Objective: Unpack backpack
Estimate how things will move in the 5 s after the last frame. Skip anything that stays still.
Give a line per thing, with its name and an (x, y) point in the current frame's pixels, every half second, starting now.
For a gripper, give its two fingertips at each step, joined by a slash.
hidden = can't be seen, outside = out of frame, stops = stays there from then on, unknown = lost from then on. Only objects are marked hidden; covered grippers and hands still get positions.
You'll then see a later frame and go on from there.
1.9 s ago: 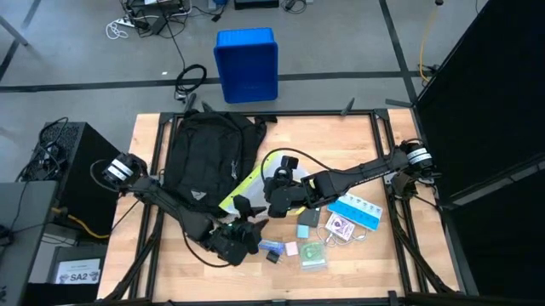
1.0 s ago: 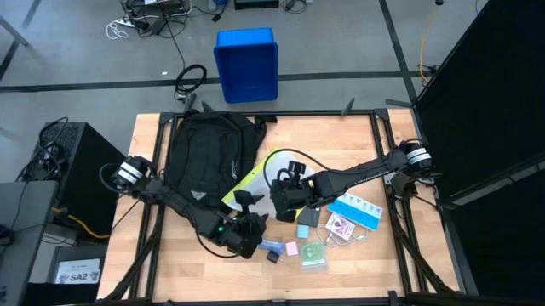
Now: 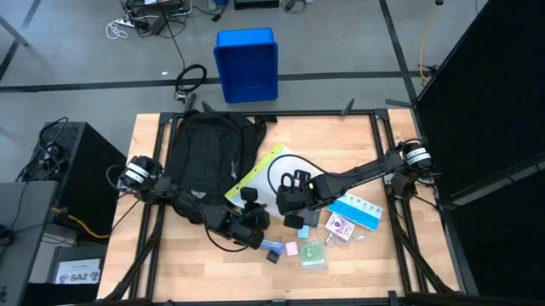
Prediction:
translucent zipper pouch with yellow trim: (271, 183) (271, 183) (272, 183) (270, 189) (279, 192) (279, 193) (280, 188) (282, 177) (282, 162) (283, 170) (274, 197)
left gripper: (259, 204)/(267, 207) (259, 207)/(266, 209) (259, 209)/(265, 211) (255, 212)/(261, 214) (245, 206)/(249, 207) (242, 206)/(246, 207) (245, 201)/(247, 203) (249, 190)/(251, 192) (254, 172)/(255, 174) (249, 166)/(249, 169) (240, 181)/(240, 183)
right gripper: (278, 205)/(278, 196) (286, 200)/(286, 194) (293, 196)/(294, 192) (295, 196)/(295, 193) (309, 206)/(310, 201) (307, 211)/(309, 200) (304, 211)/(308, 192) (302, 208)/(308, 182) (302, 206)/(308, 179) (302, 210)/(307, 184) (301, 216)/(302, 193)

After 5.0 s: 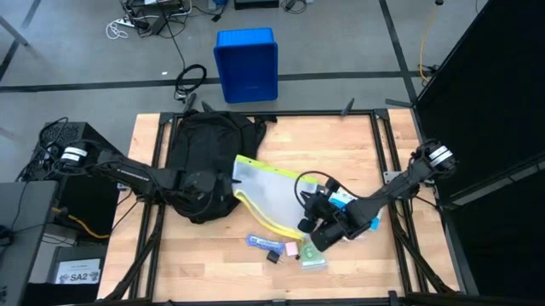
left gripper: (240, 181)/(240, 183) (238, 183)/(238, 184) (229, 176)/(227, 190) (224, 177)/(223, 195) (240, 197)/(238, 216) (245, 208)/(240, 222) (238, 210)/(240, 220) (239, 212)/(242, 217) (240, 210)/(243, 215) (241, 209)/(244, 212) (244, 203)/(246, 205)
right gripper: (301, 216)/(302, 193) (293, 216)/(291, 199) (294, 214)/(292, 198) (294, 212)/(293, 196) (295, 208)/(295, 193) stops

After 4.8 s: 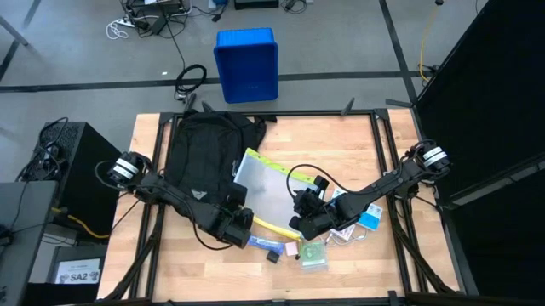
translucent zipper pouch with yellow trim: (273, 194) (277, 192) (280, 191) (282, 192) (282, 191) (281, 189) (281, 189) (281, 188) (282, 183) stops
left gripper: (242, 207)/(244, 210) (247, 196)/(250, 198) (252, 186)/(254, 187) (255, 184)/(258, 184) (256, 181)/(259, 182) (253, 181)/(256, 181) (251, 181)/(254, 181) (251, 182)/(254, 182) (251, 182)/(254, 183) (251, 184)/(256, 186) (254, 186)/(261, 190)
right gripper: (295, 207)/(295, 191) (288, 205)/(291, 196) (283, 207)/(289, 201) (281, 220)/(288, 214) (287, 221)/(293, 212) (289, 213)/(294, 202) (281, 222)/(287, 213) (278, 226)/(285, 220) (281, 213)/(286, 208) (282, 203)/(288, 197) (282, 198)/(288, 193)

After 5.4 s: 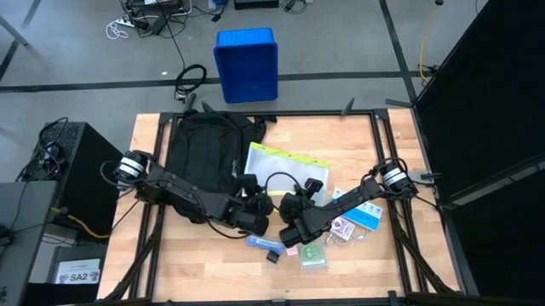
left gripper: (259, 187)/(268, 191) (268, 185)/(274, 188) (275, 183)/(278, 184) (273, 175)/(275, 176) (273, 174)/(275, 175) (274, 177)/(277, 178) stops
right gripper: (282, 198)/(288, 193) (285, 203)/(291, 196) (291, 210)/(297, 201) (300, 220)/(304, 213) (309, 234)/(315, 225) (313, 239)/(317, 226) (309, 236)/(311, 222) (305, 239)/(307, 223) (305, 241)/(305, 223) (306, 239)/(306, 222) (304, 237)/(305, 225)

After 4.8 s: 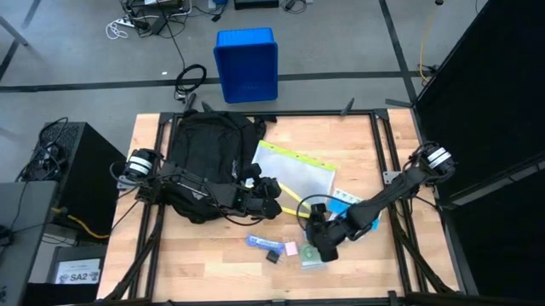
translucent zipper pouch with yellow trim: (290, 181) (290, 179) (290, 179) (290, 181) (287, 182) (282, 182) stops
light blue eraser: (310, 232) hidden (294, 225) hidden hidden hidden hidden hidden hidden hidden hidden
left gripper: (274, 178)/(277, 179) (272, 178)/(275, 179) (274, 179)/(276, 180) (277, 185)/(279, 186) (276, 190)/(279, 191) (272, 191)/(275, 192) stops
right gripper: (306, 238)/(306, 224) (302, 235)/(303, 225) (295, 233)/(295, 220) (290, 214)/(291, 202) (289, 214)/(290, 201) (290, 236)/(290, 218) (286, 255)/(285, 234) (287, 256)/(286, 237) (287, 251)/(288, 236) (286, 242)/(287, 229) (284, 234)/(286, 221)

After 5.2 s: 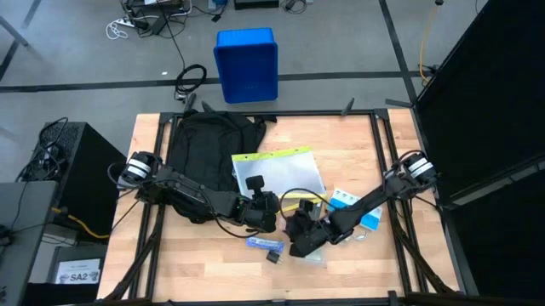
right gripper: (284, 230)/(286, 218) (278, 206)/(281, 194) (276, 207)/(278, 192) (275, 228)/(277, 209) (274, 250)/(274, 229) (272, 268)/(272, 246) (274, 263)/(274, 242) (280, 251)/(281, 231) (277, 256)/(277, 239) (275, 261)/(273, 246) (272, 265)/(269, 252)

